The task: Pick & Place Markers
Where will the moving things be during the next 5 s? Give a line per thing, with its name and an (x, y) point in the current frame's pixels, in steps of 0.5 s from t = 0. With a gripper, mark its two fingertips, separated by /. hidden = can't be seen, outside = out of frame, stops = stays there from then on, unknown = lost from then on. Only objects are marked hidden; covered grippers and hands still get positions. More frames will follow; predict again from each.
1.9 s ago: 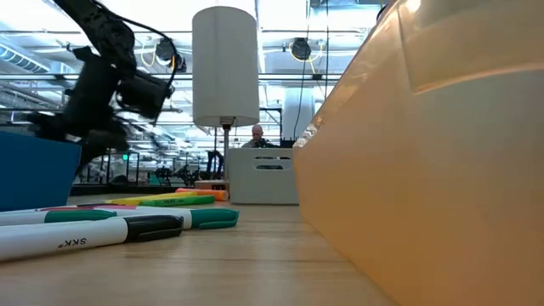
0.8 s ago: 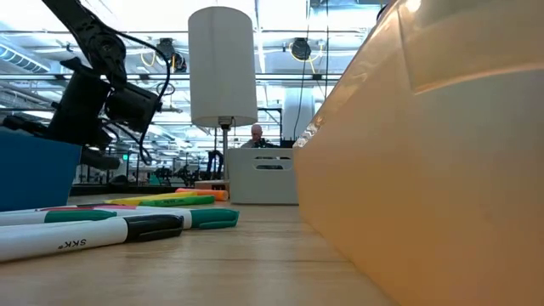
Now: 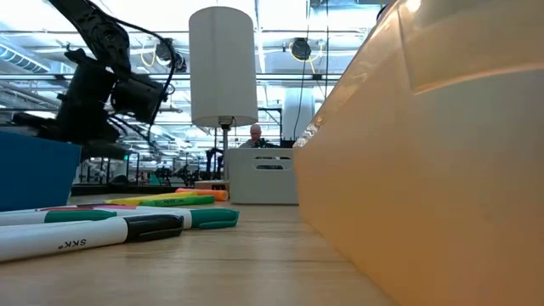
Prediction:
pale yellow highlighter: hidden hidden (54, 195) (84, 182) (184, 118) (261, 82) (320, 82) (337, 54) (334, 61) (329, 62) (334, 70)
robot's left gripper: (39, 182)/(45, 185) (26, 182)/(55, 193) (38, 203)/(62, 207) (57, 203)/(62, 204) (169, 139)/(170, 136) (278, 48)/(279, 44) (324, 81)/(325, 77) (341, 55)/(342, 50) (339, 60)/(340, 56) (336, 69)/(338, 63) (328, 90)/(334, 74)
robot's right gripper: (380, 127)/(388, 132) (380, 129)/(389, 133) (380, 128)/(388, 133) (380, 128)/(388, 133) (378, 126)/(387, 131) (351, 81)/(352, 92) (330, 50)/(327, 65) (330, 38)/(323, 56) (322, 46)/(318, 55) (324, 40)/(320, 49) (323, 36)/(321, 40)

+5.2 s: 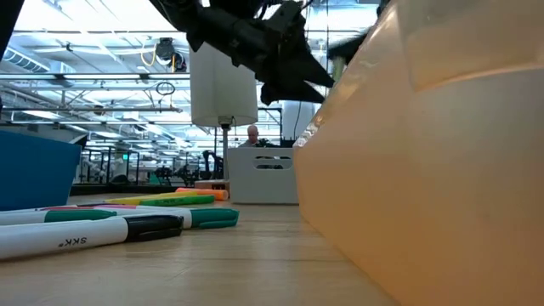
orange highlighter: (202, 194) (202, 194) (202, 194) (202, 194) (202, 194) (202, 194) (198, 194) (181, 193) (191, 156) (221, 96) (275, 42)
robot's left gripper: (323, 98)/(330, 81) (310, 115)/(319, 102) (305, 118)/(314, 105) (205, 143)/(218, 145) (193, 179)/(198, 181) (200, 184)/(201, 186) (194, 210)/(194, 212) (189, 211)/(189, 211) (168, 168)/(169, 168) (231, 99)/(231, 96) (282, 38)/(282, 34)
robot's right gripper: (326, 61)/(326, 64) (391, 115)/(394, 114) (397, 126)/(411, 121) (393, 126)/(407, 122) (393, 126)/(407, 122) (385, 122)/(398, 121) (385, 123)/(398, 121) (385, 122)/(398, 121) (385, 122)/(397, 121) (377, 119)/(389, 119) (343, 69)/(344, 82)

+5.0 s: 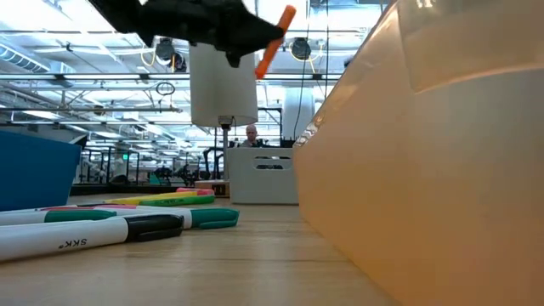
orange highlighter: (275, 42) (298, 48) (298, 57) (298, 54) (303, 77) hidden hidden hidden hidden hidden hidden
grey slotted bin: (271, 176) (271, 176) (271, 176) (271, 176) (271, 176) (271, 176) (271, 176) (271, 176) (278, 176) (285, 176) (286, 176)
robot's left gripper: (282, 38)/(282, 34) (304, 44)/(304, 39) (305, 51)/(305, 47) (306, 49)/(306, 44) (300, 48)/(300, 11) (243, 96)/(256, 79) (216, 121)/(233, 115) (212, 141)/(230, 138) (202, 191)/(217, 195) (216, 191)/(223, 192) (216, 186)/(217, 186)
robot's right gripper: (343, 69)/(344, 82) (311, 38)/(309, 54) (297, 21)/(294, 35) (295, 35)/(295, 39) (298, 65)/(298, 68) (365, 118)/(368, 117) (401, 145)/(405, 144) (396, 148)/(412, 142) (394, 149)/(409, 144) (392, 148)/(407, 143) (388, 147)/(403, 143)

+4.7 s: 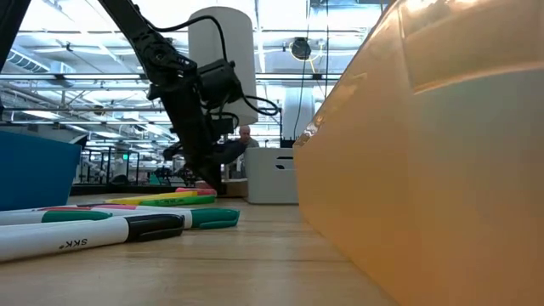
pink highlighter: (196, 192) (193, 192) (192, 192) (192, 192) (192, 192) (192, 192) (189, 193) (171, 194) stops
table lamp with white shade: (224, 95) (220, 96) (221, 96) (223, 96) (225, 95) (224, 95) (240, 96) (233, 95) stops
robot's left gripper: (221, 187)/(221, 187) (212, 187)/(213, 187) (187, 199)/(188, 199) (159, 156)/(159, 156) (158, 173)/(158, 173) (170, 171)/(170, 171) (200, 191)/(200, 191) (190, 185)/(191, 185) (171, 131)/(174, 127) (163, 173)/(166, 171) (162, 183)/(167, 187)
robot's right gripper: (391, 147)/(406, 142) (388, 147)/(403, 143) (388, 147)/(403, 143) (388, 147)/(403, 143) (388, 147)/(403, 143) (384, 146)/(398, 143) (384, 146)/(398, 143) (384, 146)/(398, 142) (383, 144)/(397, 142) stops

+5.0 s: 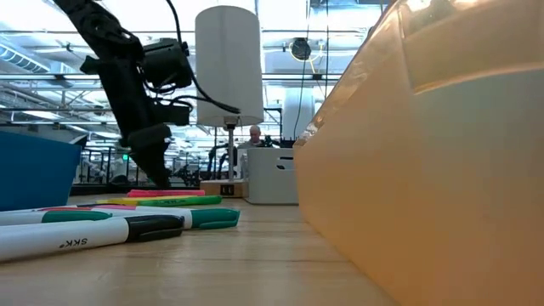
pink highlighter: (167, 194) (168, 194) (156, 190) (200, 113) (256, 59) (289, 53) (323, 48) (350, 51) hidden hidden hidden
robot's left gripper: (162, 183)/(167, 187) (161, 204)/(161, 209) (157, 211)/(157, 212) (203, 116)/(203, 114) (271, 55)/(272, 51) (321, 51)/(322, 46) (322, 56)/(323, 52) (281, 83)/(293, 67) (233, 108)/(250, 100) (229, 113)/(245, 105) (163, 155)/(181, 151)
robot's right gripper: (379, 143)/(393, 141) (379, 143)/(393, 141) (379, 144)/(393, 141) (371, 141)/(384, 141) (334, 51)/(333, 68) (313, 35)/(309, 53) (313, 38)/(312, 41) (338, 109)/(340, 109) (414, 155)/(417, 154) (408, 157)/(424, 154) (389, 150)/(403, 150)

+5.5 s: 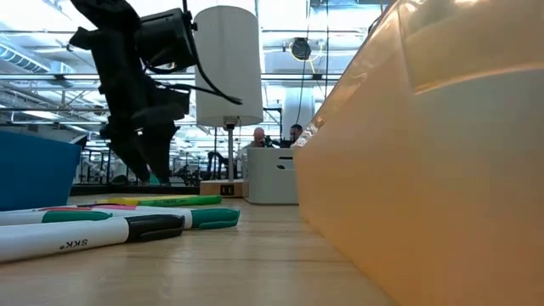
slim yellow highlighter: (150, 200) (147, 200) (144, 200) (141, 200) (138, 200) (138, 200) (139, 200) (169, 163) (215, 127) (258, 132) hidden
robot's left gripper: (149, 181)/(168, 182) (143, 209)/(158, 216) (145, 197)/(159, 199) (146, 184)/(160, 191) (142, 192)/(155, 200) (132, 211)/(146, 219) (147, 213)/(148, 214) (169, 179)/(170, 180) (246, 101)/(247, 101) (280, 114)/(282, 112) (279, 115)/(287, 110)

